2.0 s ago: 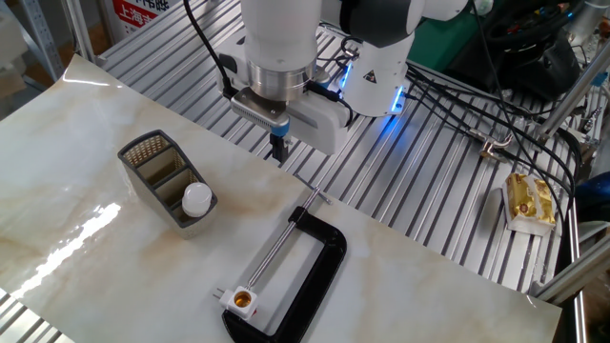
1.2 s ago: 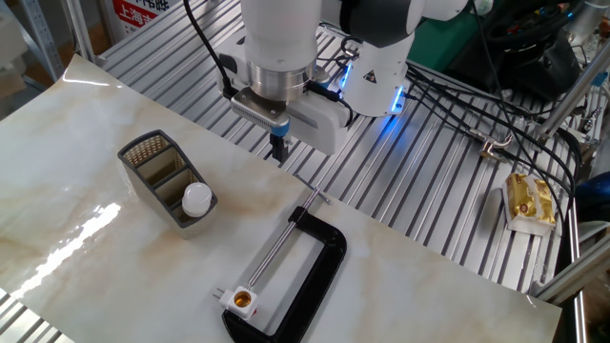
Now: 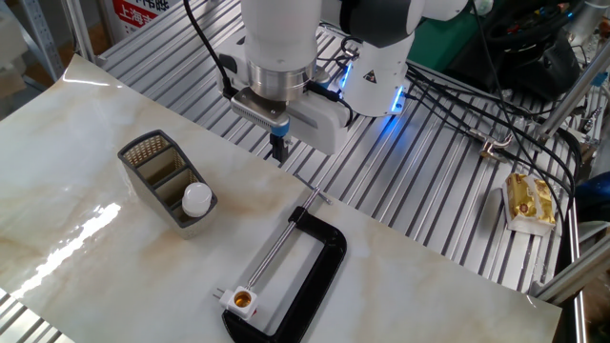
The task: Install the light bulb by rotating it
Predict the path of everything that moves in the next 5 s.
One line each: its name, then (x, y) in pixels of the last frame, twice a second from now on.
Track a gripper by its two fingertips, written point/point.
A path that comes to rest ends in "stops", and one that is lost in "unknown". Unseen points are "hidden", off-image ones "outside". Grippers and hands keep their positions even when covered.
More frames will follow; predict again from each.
gripper: (280, 158)/(280, 158) (280, 158)/(280, 158) (276, 161)/(276, 161) (266, 170)/(266, 170) (246, 183)/(246, 183) (228, 190)/(228, 190) (224, 189)/(224, 189) (217, 187)/(217, 187) stops

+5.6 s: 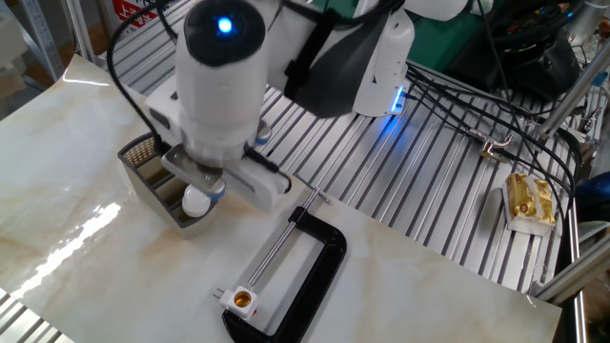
gripper: (216, 191)/(216, 191) (201, 202)/(201, 202) (194, 207)/(194, 207) (194, 207)/(194, 207) (194, 207)/(194, 207) (174, 192)/(214, 221) (175, 189)/(215, 219) (183, 175)/(222, 204) (176, 174)/(214, 201) (177, 179)/(215, 206) (183, 178)/(221, 204)

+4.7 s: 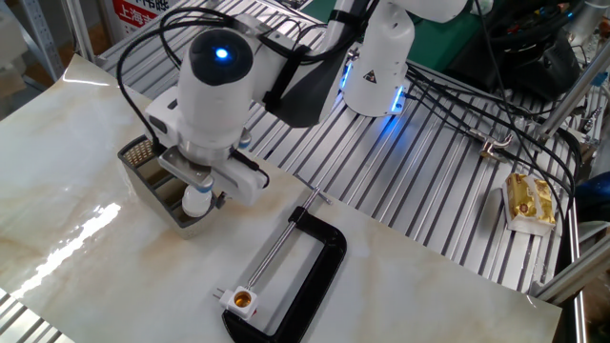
gripper: (181, 178)/(218, 204) (184, 179)/(221, 205) (181, 184)/(217, 210) (179, 187)/(216, 212) (177, 194)/(213, 219) stops

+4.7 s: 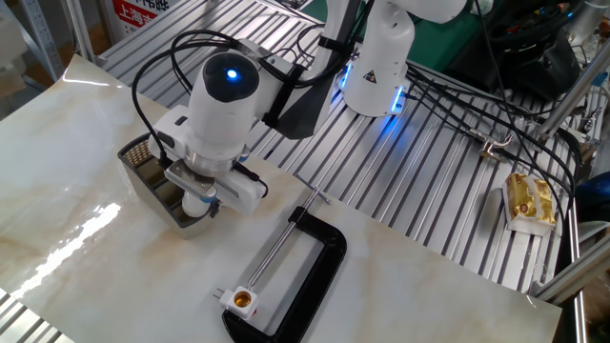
white light bulb: (197, 200) (197, 201) (197, 201) (194, 196) (197, 195) (211, 204) (217, 219) (220, 233) (220, 235) (222, 236) (227, 245)
gripper: (180, 193)/(217, 217) (180, 193)/(217, 217) (187, 197)/(210, 212) (186, 191)/(206, 204) (187, 186)/(207, 200) (204, 196)/(224, 211) (215, 220)/(234, 238) (215, 225)/(233, 244) (214, 224)/(233, 243) (213, 224)/(233, 242) (219, 233)/(240, 250)

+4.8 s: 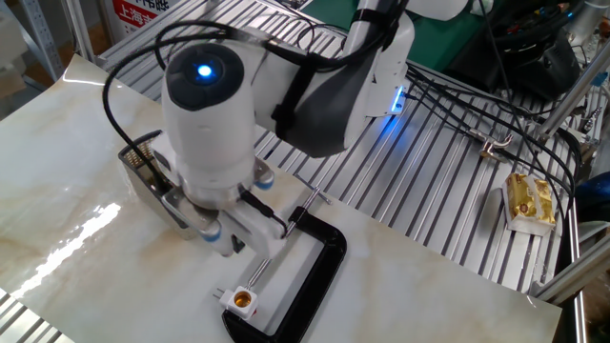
white light bulb: (224, 238) (233, 256) (241, 275) (242, 282) (241, 290) stops
gripper: (217, 230)/(237, 247) (222, 247)/(243, 265) (230, 268)/(254, 282) (229, 278)/(255, 289) (229, 285)/(254, 296) (229, 288)/(253, 300) (233, 284)/(257, 296) stops

